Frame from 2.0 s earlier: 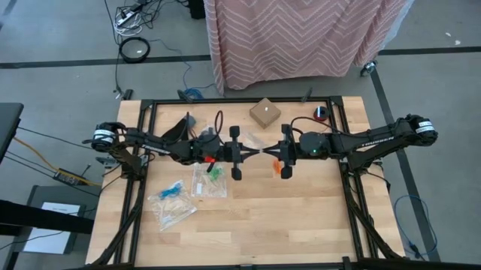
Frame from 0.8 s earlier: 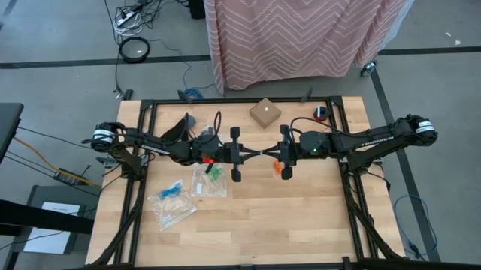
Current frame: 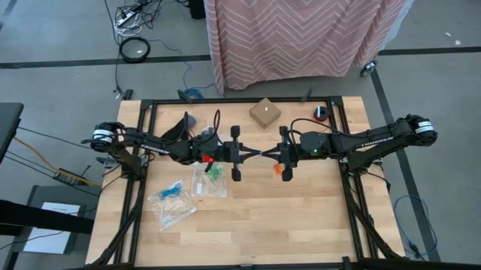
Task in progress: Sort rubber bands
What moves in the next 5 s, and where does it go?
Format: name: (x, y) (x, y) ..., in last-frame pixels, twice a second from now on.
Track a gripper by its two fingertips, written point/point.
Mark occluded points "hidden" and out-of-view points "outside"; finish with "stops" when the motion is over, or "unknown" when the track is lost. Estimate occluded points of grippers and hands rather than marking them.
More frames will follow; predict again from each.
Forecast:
empty clear plastic bag: (254, 153) (254, 150) (254, 147) (255, 146) (255, 147) (255, 148) (256, 148) (259, 146) stops
robot's left gripper: (260, 151)/(260, 151) (259, 150)/(259, 151) (258, 146)/(258, 147) (257, 143)/(257, 144) (259, 145)/(259, 145) (260, 146)/(260, 147) (260, 147)/(260, 148) (259, 140)/(259, 142) (259, 133)/(259, 136) (257, 126)/(258, 128) (253, 123)/(255, 126)
robot's right gripper: (261, 155)/(261, 155) (263, 150)/(263, 149) (264, 153)/(265, 146) (262, 153)/(263, 146) (263, 153)/(263, 146) (263, 151)/(263, 145) (264, 148)/(264, 148) (268, 145)/(268, 145) stops

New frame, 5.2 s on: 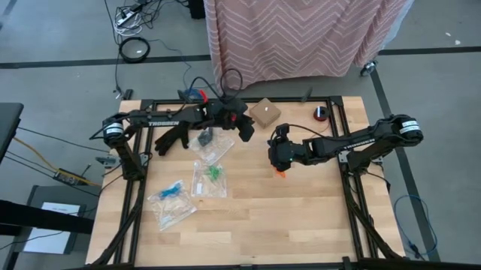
empty clear plastic bag: (260, 145) (260, 145) (259, 145) (255, 144) (251, 143) (248, 141) stops
robot's left gripper: (251, 118)/(254, 121) (255, 122)/(257, 126) (254, 133)/(255, 139) (254, 131)/(256, 138) (250, 131)/(253, 137) (249, 131)/(253, 138) (249, 133)/(253, 140) (249, 132)/(253, 139) (249, 131)/(252, 138) (247, 127)/(251, 134) (249, 131)/(252, 139)
robot's right gripper: (268, 142)/(268, 142) (268, 142)/(268, 142) (268, 142)/(268, 142) (265, 146)/(265, 146) (260, 143)/(260, 143) (259, 143)/(259, 143) stops

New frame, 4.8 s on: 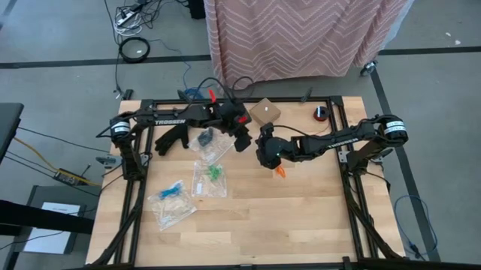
empty clear plastic bag: (247, 139) (247, 139) (247, 142) (247, 146) (248, 149) (248, 152) (246, 152) (245, 153) (246, 158) (247, 160) (248, 155)
robot's left gripper: (248, 130)/(251, 137) (249, 132)/(252, 140) (249, 133)/(252, 140) (249, 135)/(249, 136) (244, 126)/(244, 126) (242, 123)/(242, 123) (249, 138)/(249, 145) (249, 136)/(250, 146) (247, 139)/(248, 148) (248, 147)/(249, 152) (250, 145)/(250, 146)
robot's right gripper: (256, 142)/(256, 142) (254, 141)/(254, 141) (254, 141)/(254, 141) (256, 142)/(256, 142) (257, 152)/(257, 152) (258, 155)/(258, 155) (258, 152)/(258, 152) (254, 150)/(254, 150) stops

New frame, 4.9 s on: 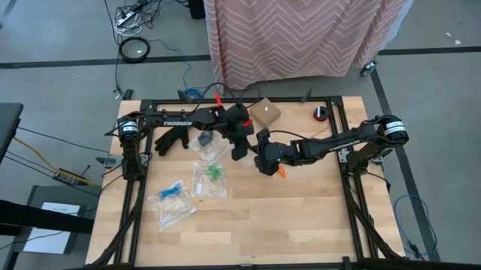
empty clear plastic bag: (248, 156) (248, 150) (249, 145) (249, 144) (253, 137) (253, 134) (254, 132) (256, 131) (259, 129) stops
robot's left gripper: (251, 148)/(251, 148) (246, 140)/(246, 140) (245, 137)/(245, 137) (244, 136)/(244, 136) (247, 135)/(247, 135) (250, 137)/(250, 137) (252, 139)/(252, 139) (253, 139)/(253, 139) stops
robot's right gripper: (251, 149)/(251, 149) (255, 154)/(255, 154) (252, 152)/(252, 152) (251, 156)/(251, 156) (253, 144)/(253, 144) (251, 136)/(251, 136) (252, 135)/(252, 135) (256, 139)/(256, 139) (261, 141)/(261, 141) (263, 145)/(263, 145) (257, 142)/(257, 142)

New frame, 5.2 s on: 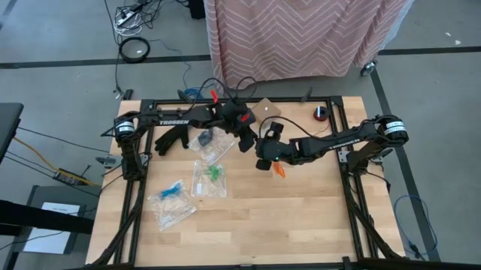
empty clear plastic bag: (262, 130) (264, 127) (264, 126) (260, 135) (249, 140) (245, 137) (243, 132) (244, 131) (244, 131) (244, 132) (242, 136)
robot's left gripper: (257, 137)/(257, 137) (255, 137)/(255, 137) (256, 138)/(256, 138) (258, 140)/(258, 140) (254, 145)/(254, 145) (241, 140)/(241, 140) (236, 133)/(236, 133) (240, 132)/(240, 132) (243, 134)/(243, 134) (243, 137)/(243, 137) (244, 141)/(244, 141)
robot's right gripper: (256, 140)/(256, 140) (257, 135)/(257, 135) (257, 131)/(257, 131) (259, 134)/(259, 134) (257, 139)/(257, 139) (256, 141)/(256, 141) (252, 141)/(252, 141) (244, 138)/(244, 138) (242, 136)/(242, 136) (244, 134)/(244, 134) (246, 130)/(246, 130)

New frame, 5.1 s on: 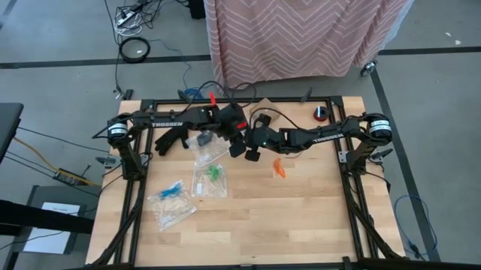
empty clear plastic bag: (242, 137) (240, 144) (236, 140) (235, 138) (235, 138) (237, 137) (238, 136) (243, 135) (247, 136) (250, 141) (243, 154)
robot's left gripper: (244, 140)/(244, 140) (244, 138)/(244, 138) (241, 128)/(241, 128) (233, 130)/(233, 130) (233, 126)/(233, 126) (234, 122)/(234, 122) (232, 123)/(232, 123) (232, 123)/(232, 123) (244, 131)/(244, 131) (243, 138)/(243, 138) (234, 152)/(234, 152)
robot's right gripper: (245, 132)/(245, 132) (241, 137)/(241, 137) (239, 141)/(239, 141) (244, 142)/(244, 142) (244, 144)/(244, 144) (244, 144)/(244, 144) (243, 144)/(243, 144) (245, 142)/(245, 140) (274, 154)/(276, 147) (274, 165)/(276, 157) (266, 158)/(266, 150)

